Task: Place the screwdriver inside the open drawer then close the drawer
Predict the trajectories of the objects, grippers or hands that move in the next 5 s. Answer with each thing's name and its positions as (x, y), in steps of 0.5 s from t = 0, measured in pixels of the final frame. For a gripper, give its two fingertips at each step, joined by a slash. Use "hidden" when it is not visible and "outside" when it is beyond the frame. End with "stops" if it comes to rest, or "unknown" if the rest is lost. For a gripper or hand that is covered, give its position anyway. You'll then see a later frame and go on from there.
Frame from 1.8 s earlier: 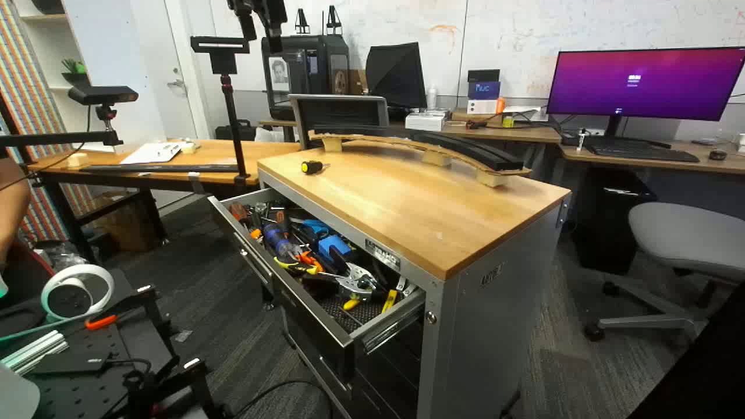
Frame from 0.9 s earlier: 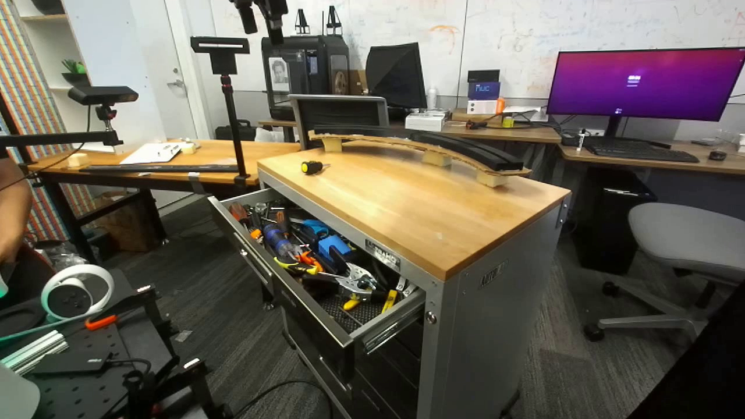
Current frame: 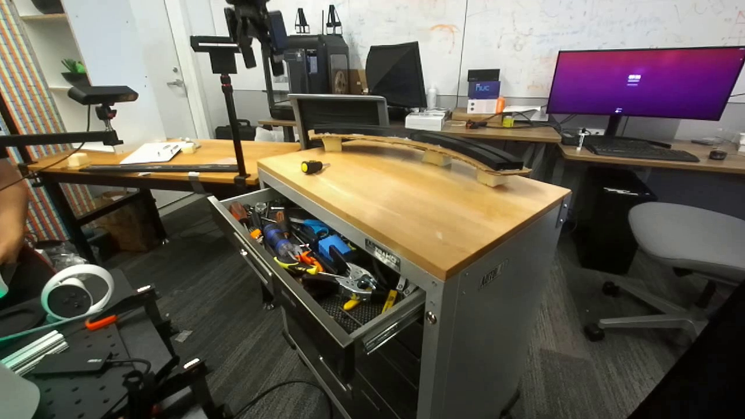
black and yellow screwdriver: (313, 168) (313, 168) (313, 168) (313, 168) (306, 166) (259, 159) (246, 187) (242, 216) stops
gripper: (280, 75)/(254, 68) (301, 120)/(276, 120) (324, 153)/(301, 153) (323, 171)/(308, 169) (313, 170)/(304, 169) (260, 165)/(249, 164) (256, 167)/(238, 166) (263, 178)/(234, 174) (254, 209)/(229, 208) (228, 200)/(211, 197) (215, 205)/(213, 204)

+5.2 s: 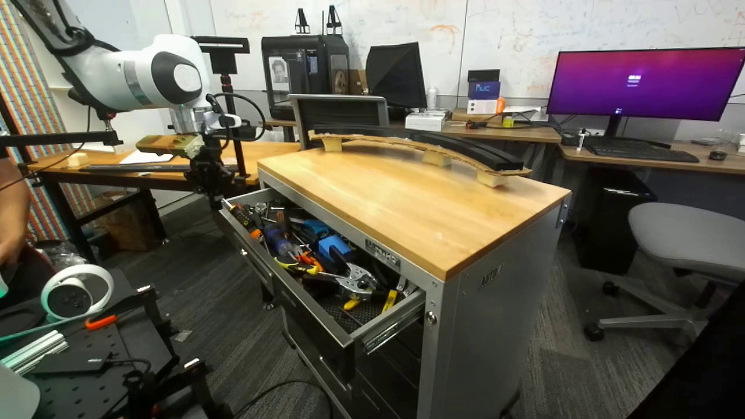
metal tool drawer: (317, 263) (317, 263) (317, 263) (317, 263) (317, 263) (317, 263) (317, 263) (317, 263) (336, 256) (351, 249) (364, 243)
gripper: (219, 210)/(218, 210) (224, 212)/(223, 212) (230, 203)/(228, 204) (244, 198)/(243, 198) (244, 202)/(242, 203) (247, 201)/(245, 201) (233, 231)/(232, 231) (225, 243)/(224, 242) (246, 237)/(245, 237) (276, 227)/(274, 228) (297, 217)/(296, 218)

